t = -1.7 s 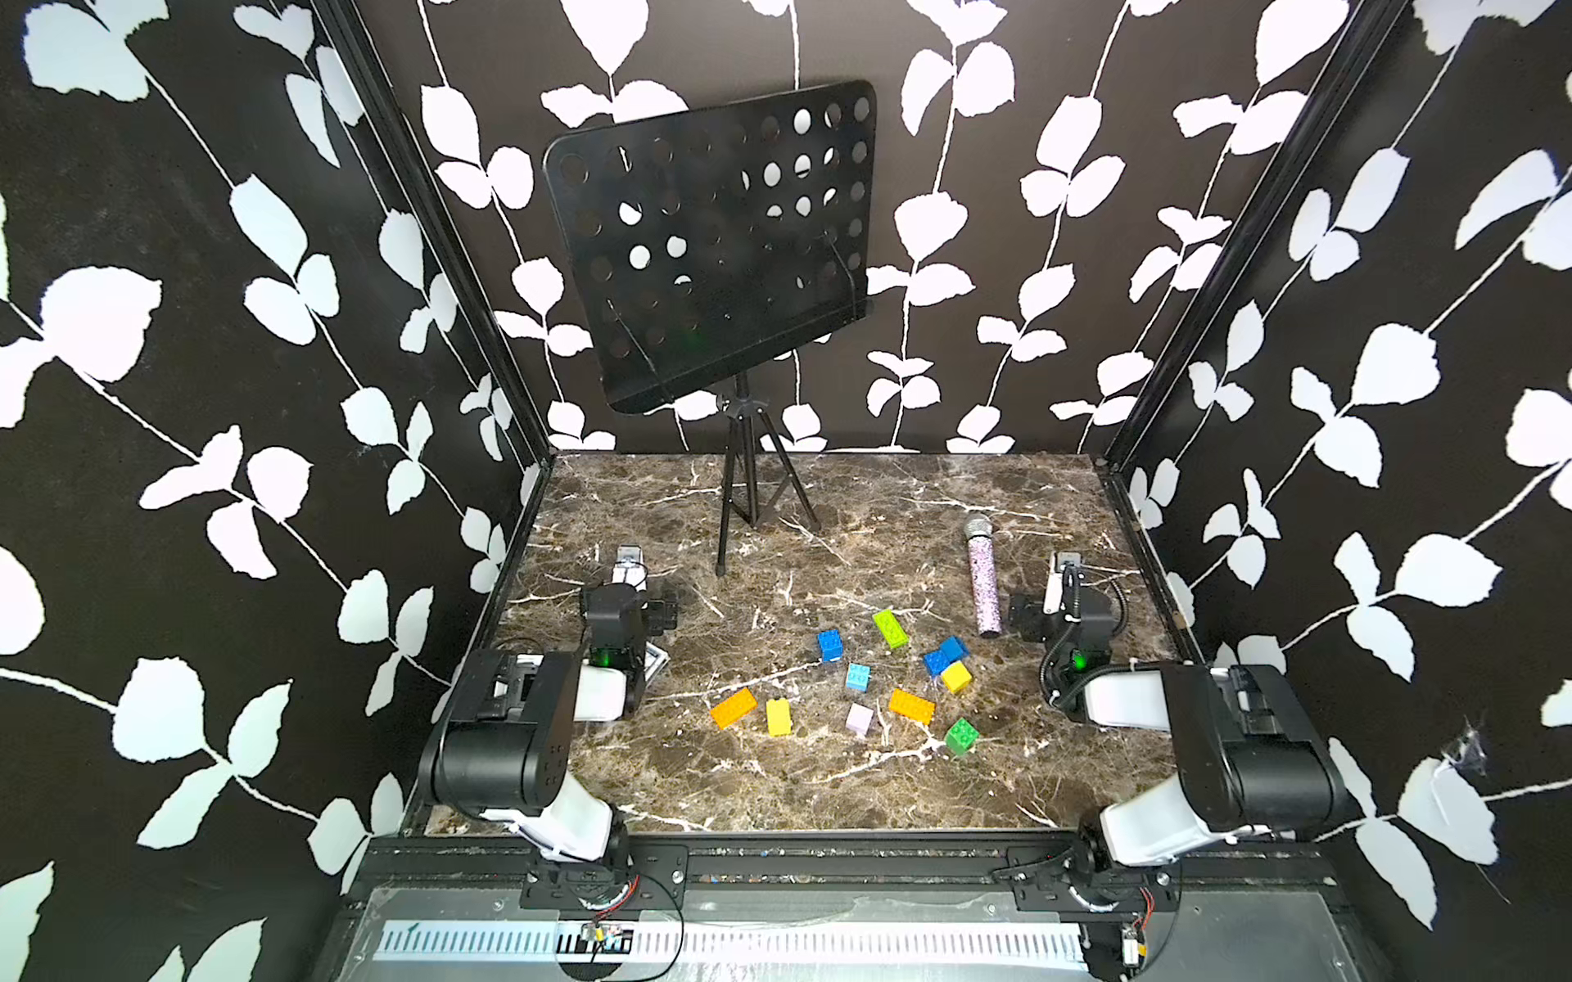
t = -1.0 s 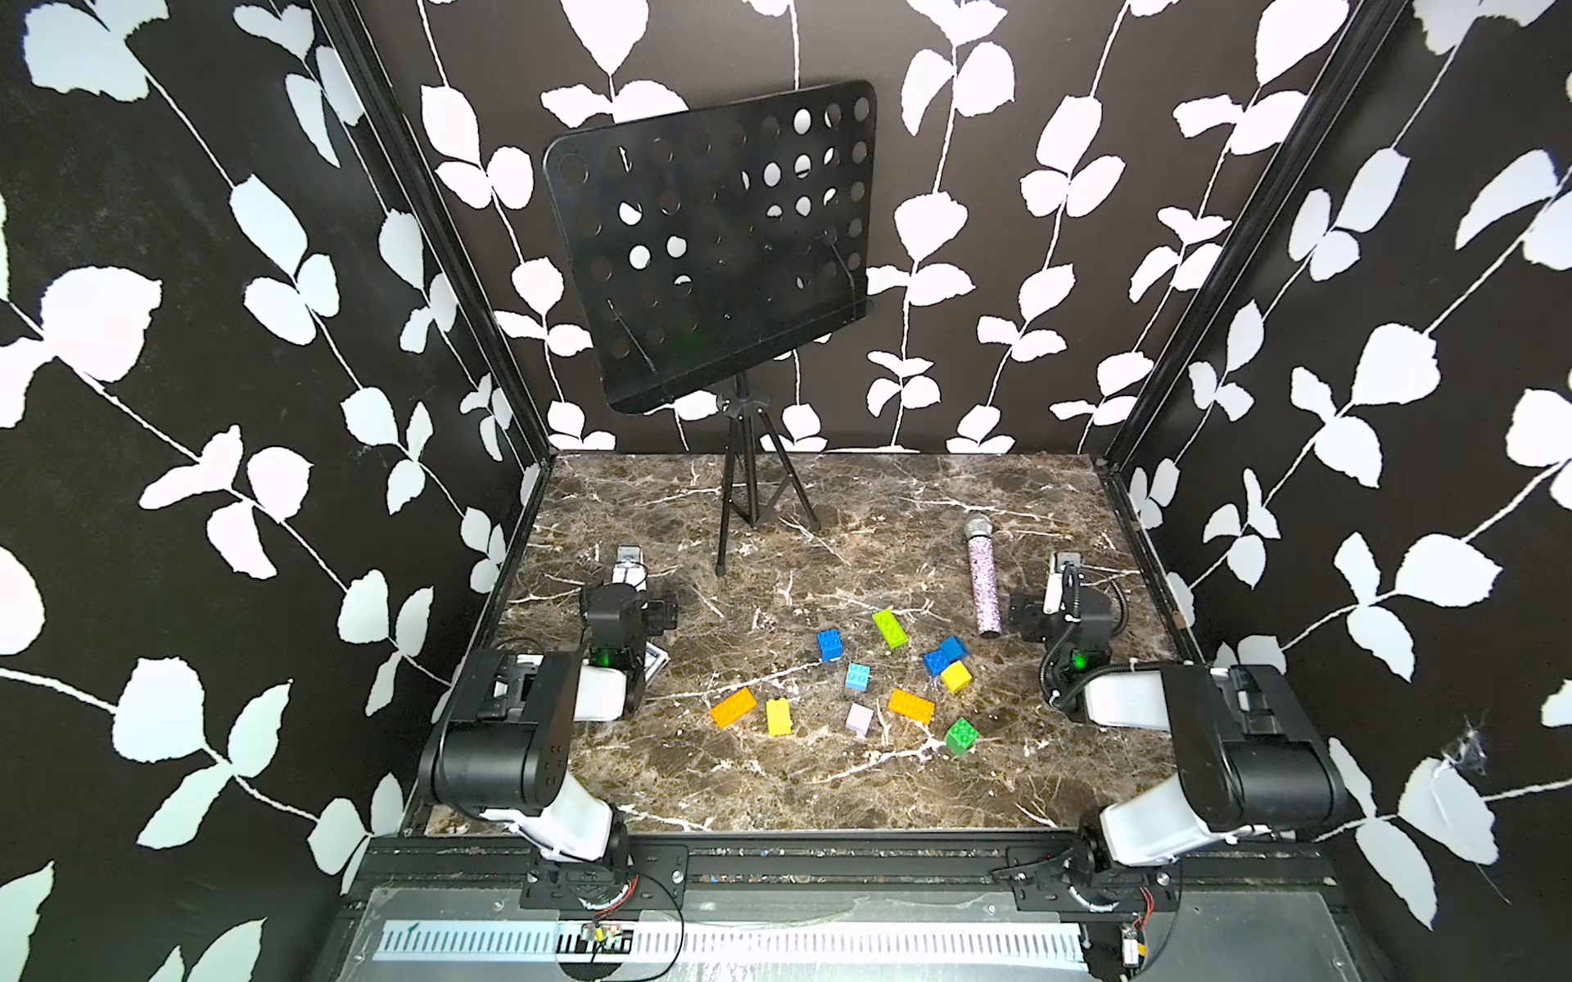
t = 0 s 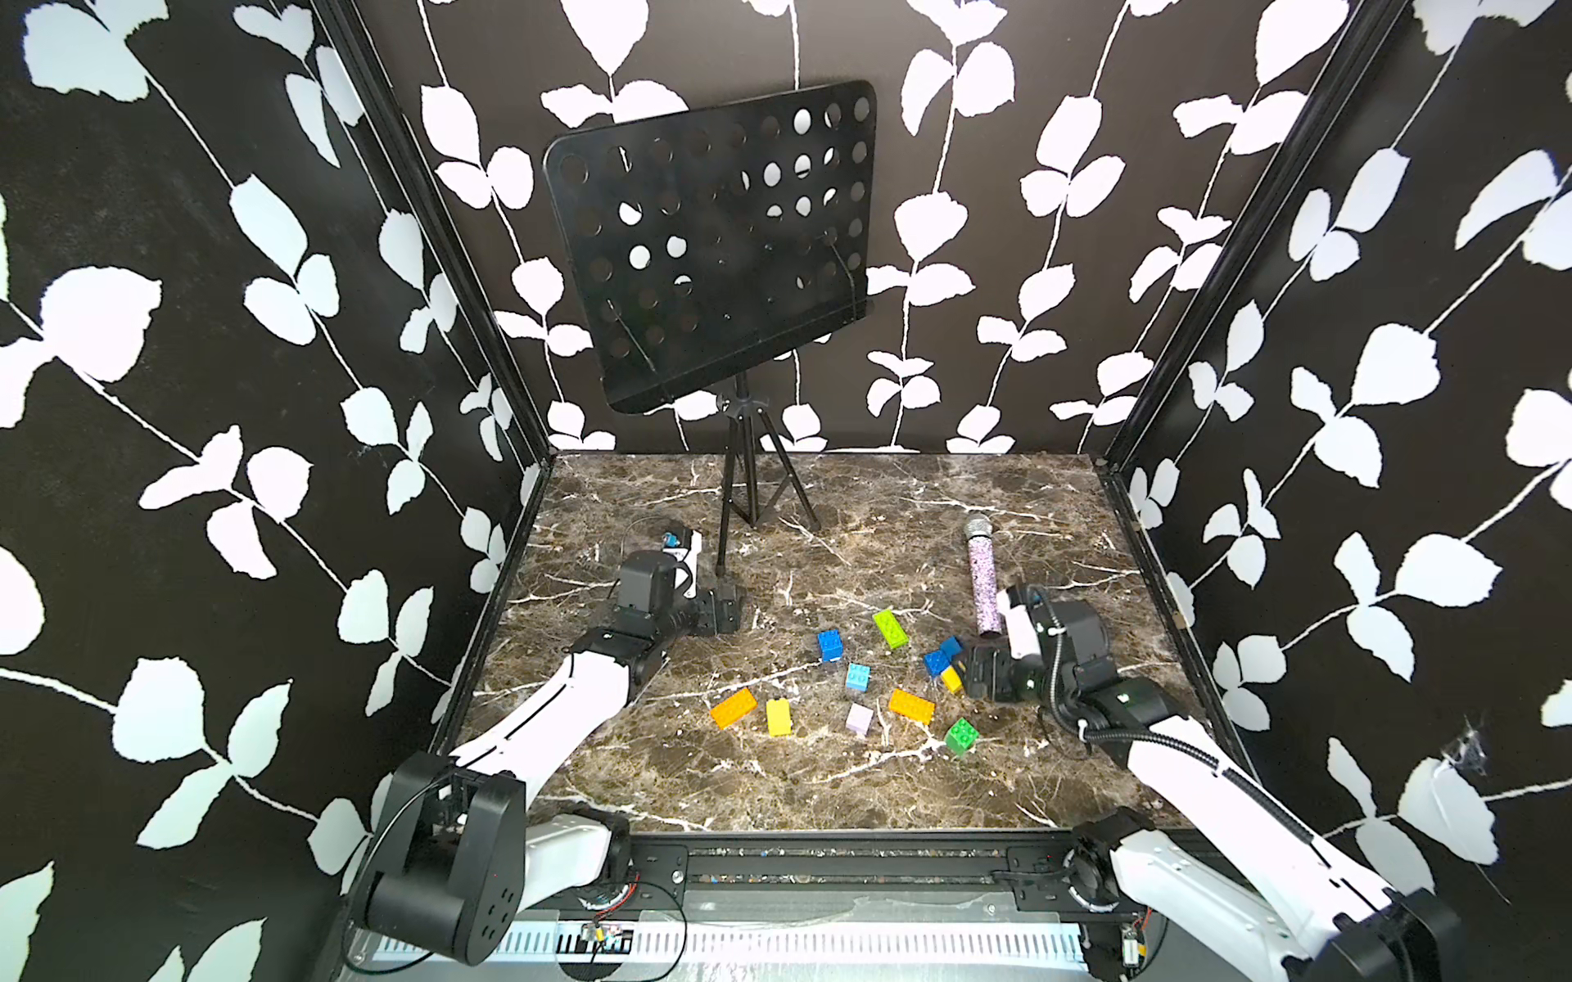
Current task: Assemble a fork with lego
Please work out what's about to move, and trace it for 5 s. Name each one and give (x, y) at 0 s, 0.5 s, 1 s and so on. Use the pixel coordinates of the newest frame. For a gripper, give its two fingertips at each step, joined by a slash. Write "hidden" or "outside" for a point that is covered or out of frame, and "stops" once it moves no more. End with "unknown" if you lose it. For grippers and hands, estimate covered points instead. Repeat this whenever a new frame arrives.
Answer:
robot's left gripper: (690, 589)/(742, 590) (703, 617)/(752, 614) (707, 622)/(755, 618) (706, 626)/(755, 623) (703, 631)/(751, 626) (681, 639)/(727, 627) stops
robot's right gripper: (954, 658)/(1002, 659) (933, 740)/(974, 733) (942, 742)/(966, 733) (945, 739)/(961, 732) (891, 660)/(908, 655) (820, 623)/(836, 620) (822, 634)/(839, 632) stops

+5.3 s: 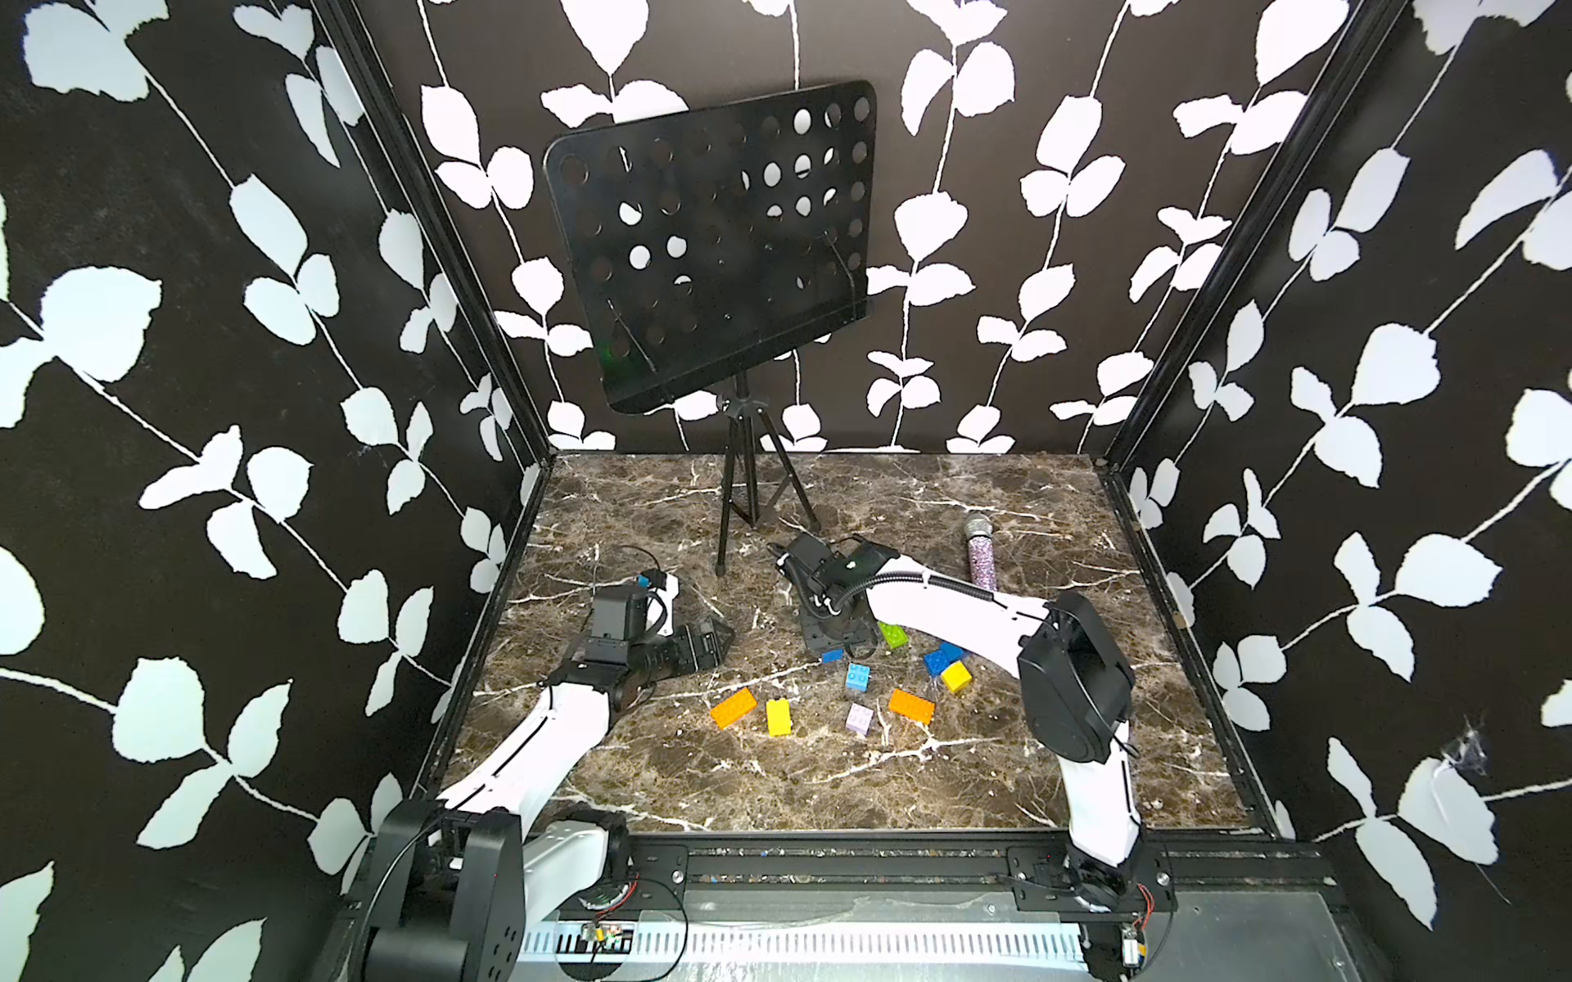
orange long lego brick: (911, 707) (911, 707) (911, 707) (911, 707) (911, 707) hidden (911, 707) (907, 707) (905, 698) (875, 634) (861, 623)
robot's left gripper: (686, 646)/(732, 634) (684, 642)/(730, 631) (682, 644)/(729, 632) (682, 646)/(729, 634) (682, 645)/(729, 632) (704, 645)/(752, 636) (708, 648)/(755, 637) (708, 651)/(755, 640) (712, 636)/(759, 625) (742, 620)/(783, 609) (804, 614)/(829, 598)
robot's right gripper: (823, 643)/(840, 641) (824, 648)/(840, 646) (830, 642)/(846, 641) (844, 638)/(861, 637) (852, 653)/(889, 647) (894, 713)/(920, 684) (922, 728)/(931, 696) (916, 727)/(922, 707) (923, 717)/(925, 701) (890, 636)/(889, 620) (871, 632)/(867, 617)

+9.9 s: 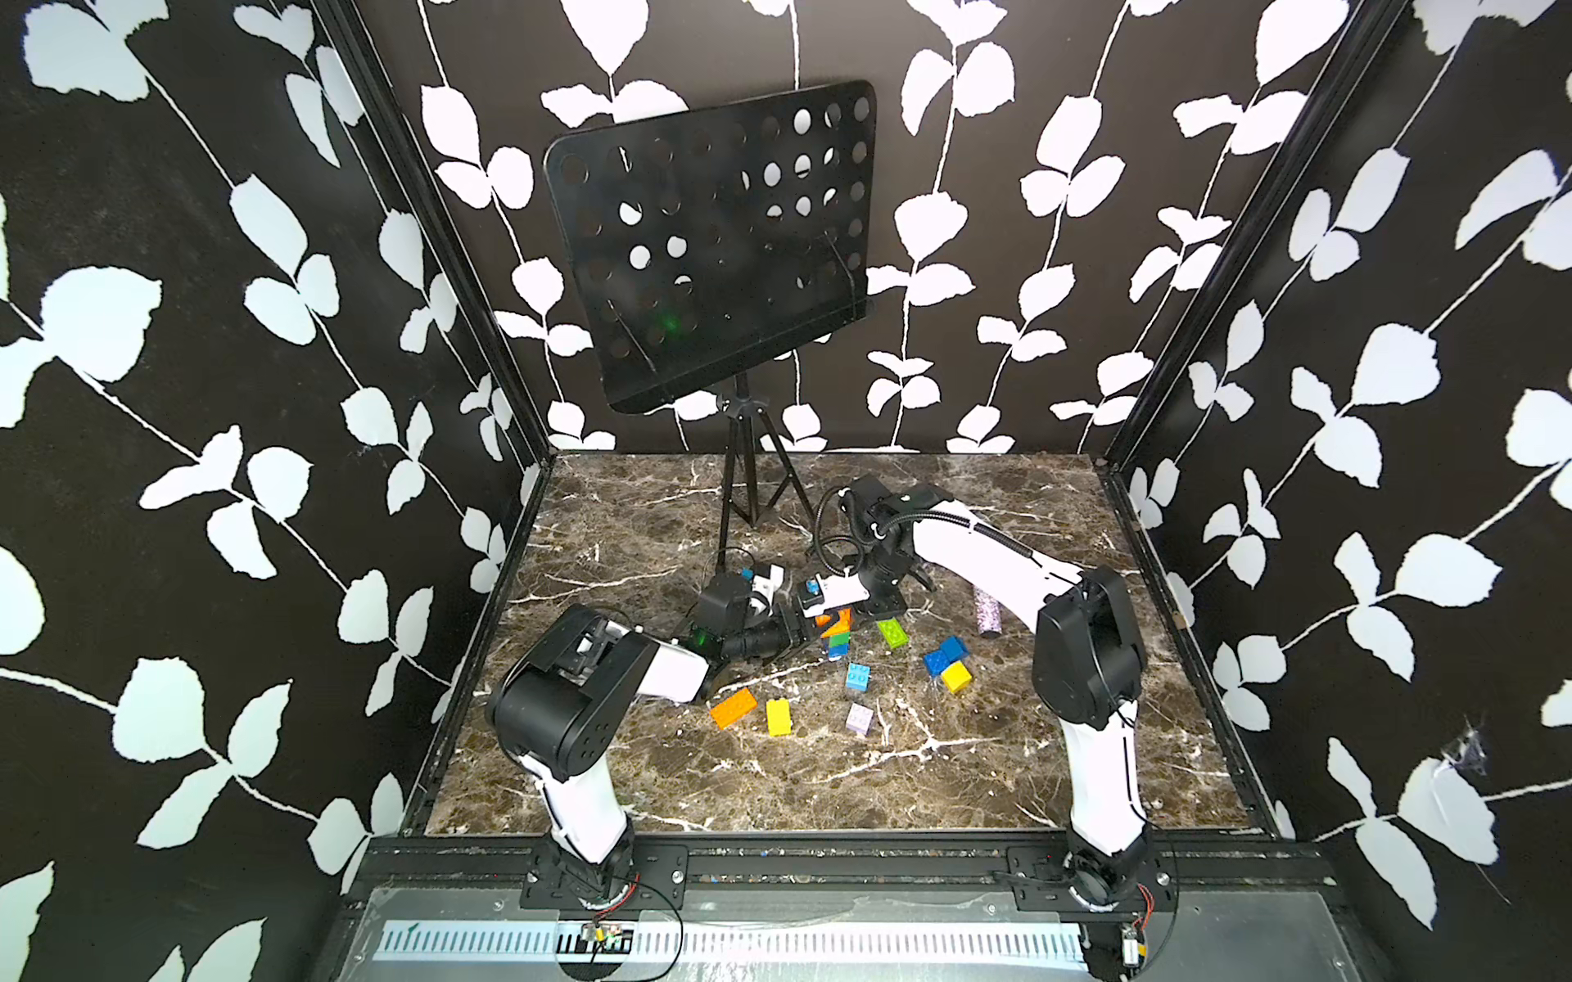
lime green long lego brick: (889, 628) (889, 628) (889, 628) (889, 628) (889, 628) (889, 628) (889, 628) (889, 628) hidden (894, 597) (859, 606)
robot's left gripper: (815, 632)/(834, 616) (815, 630)/(835, 616) (818, 629)/(832, 618) (817, 630)/(834, 619) (808, 637)/(835, 620) (804, 597)/(834, 580) (759, 632)/(793, 615) (753, 639)/(786, 621) (750, 644)/(783, 626) (759, 628)/(789, 610) (816, 601)/(841, 591)
robot's right gripper: (853, 627)/(848, 614) (851, 629)/(846, 615) (847, 632)/(841, 615) (842, 636)/(836, 618) (838, 633)/(830, 593) (867, 601)/(883, 568) (901, 632)/(932, 619) (885, 644)/(917, 635) (883, 639)/(899, 633) (889, 619)/(903, 612) (852, 629)/(860, 616)

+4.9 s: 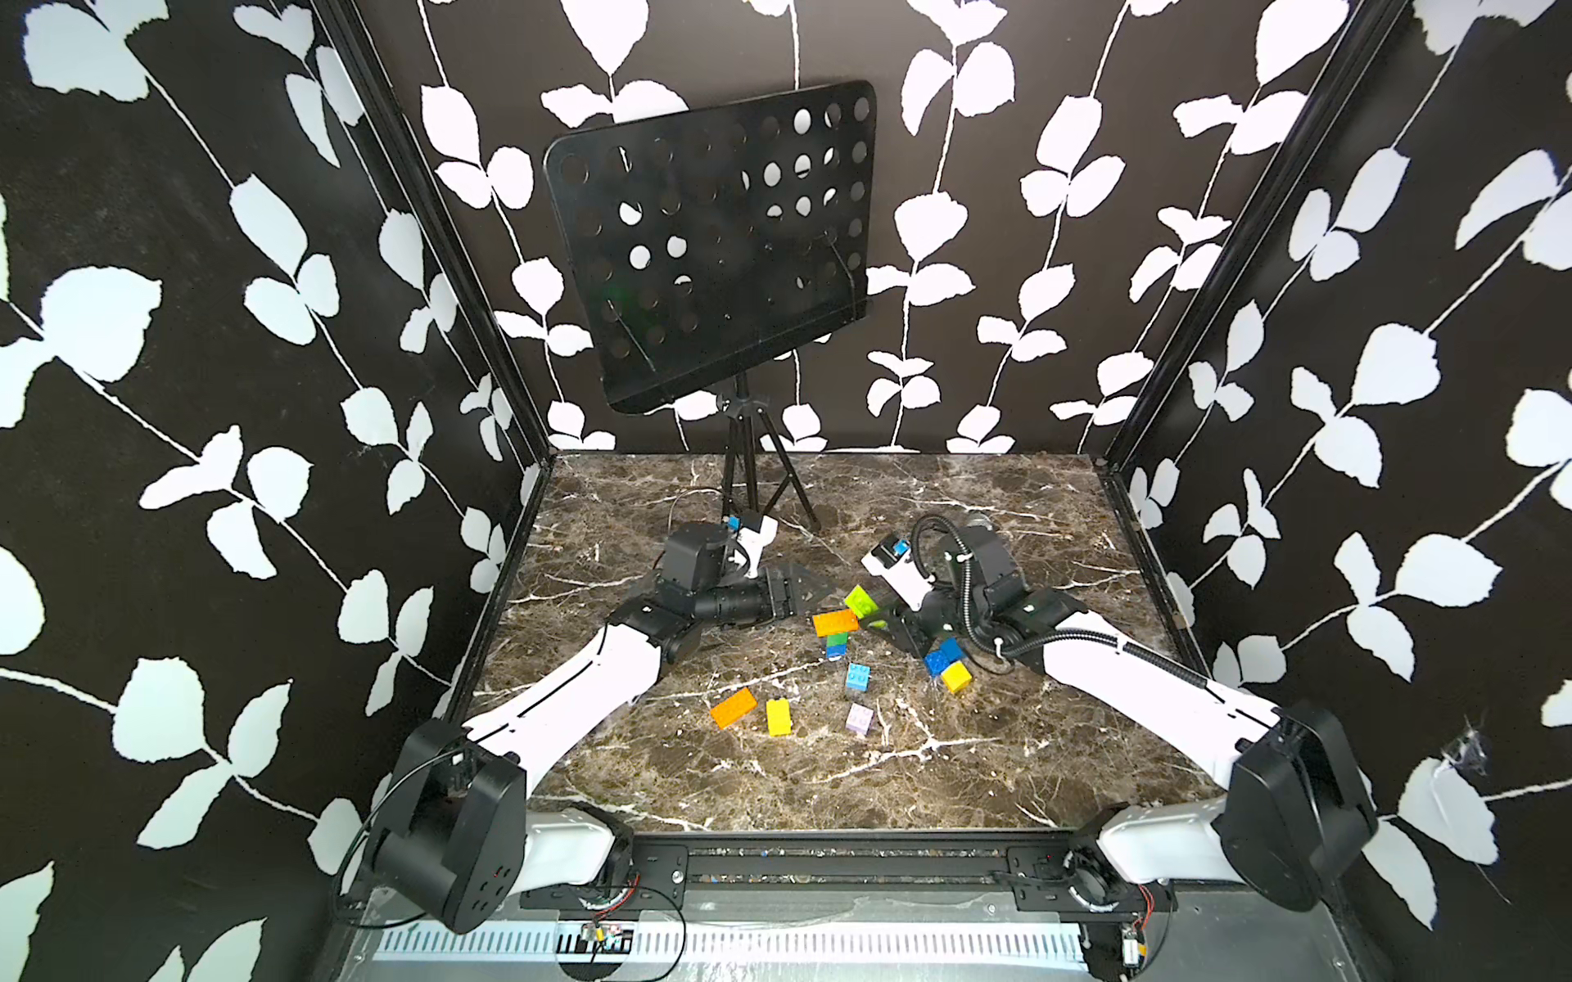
lime green long lego brick: (865, 606) (838, 606) (836, 600) (835, 598) (832, 598) (831, 594) stops
robot's left gripper: (805, 598)/(832, 587) (826, 611)/(841, 605) (824, 604)/(827, 602) (831, 601)/(832, 602) (832, 607)/(833, 608) (829, 603)/(833, 609) (802, 586)/(826, 576) (809, 577)/(821, 568) (812, 574)/(819, 568) (824, 580)/(829, 581) (830, 566)/(832, 570)
robot's right gripper: (861, 624)/(871, 611) (835, 626)/(842, 613) (829, 636)/(840, 608) (844, 625)/(840, 609) (842, 619)/(838, 611) (843, 620)/(842, 618) (826, 606)/(828, 603) (820, 606)/(823, 603) (811, 616)/(828, 597) (837, 614)/(843, 594) (835, 614)/(831, 605)

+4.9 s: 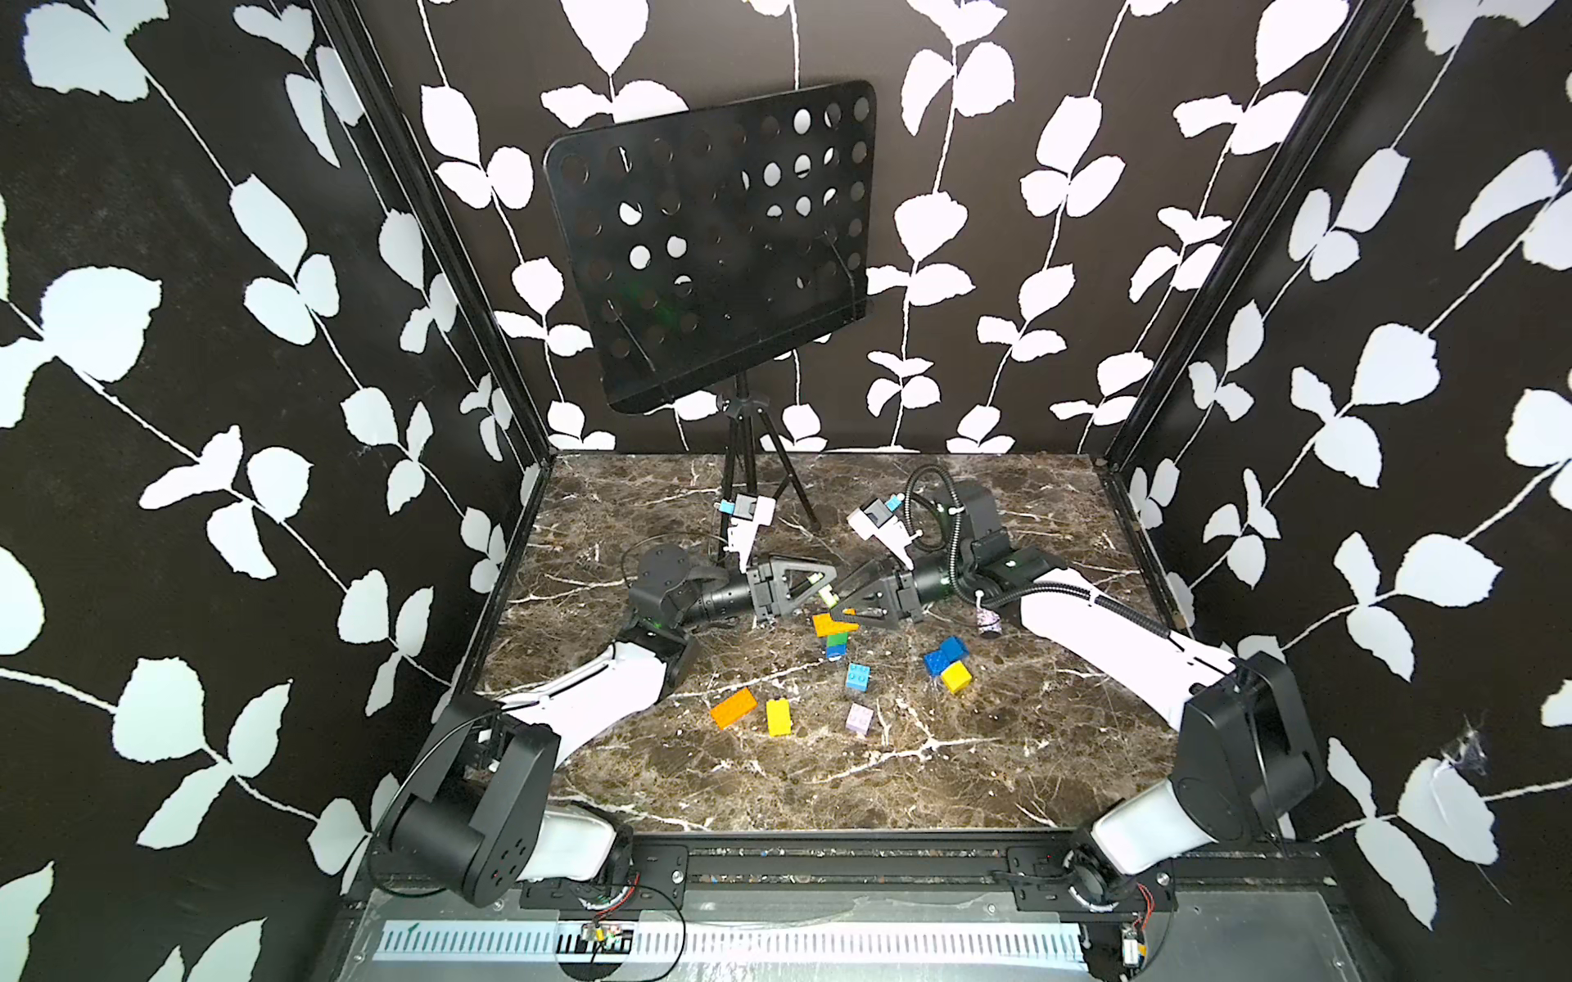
lime green long lego brick: (823, 589) (823, 582) (822, 597) (819, 625) stops
robot's left gripper: (830, 566)/(833, 570) (821, 569)/(828, 577) (763, 605)/(782, 597) (755, 627)/(772, 611) (756, 628)/(772, 613) (781, 632)/(794, 618) (789, 633)/(802, 620) (798, 631)/(815, 616) (804, 633)/(824, 618) stops

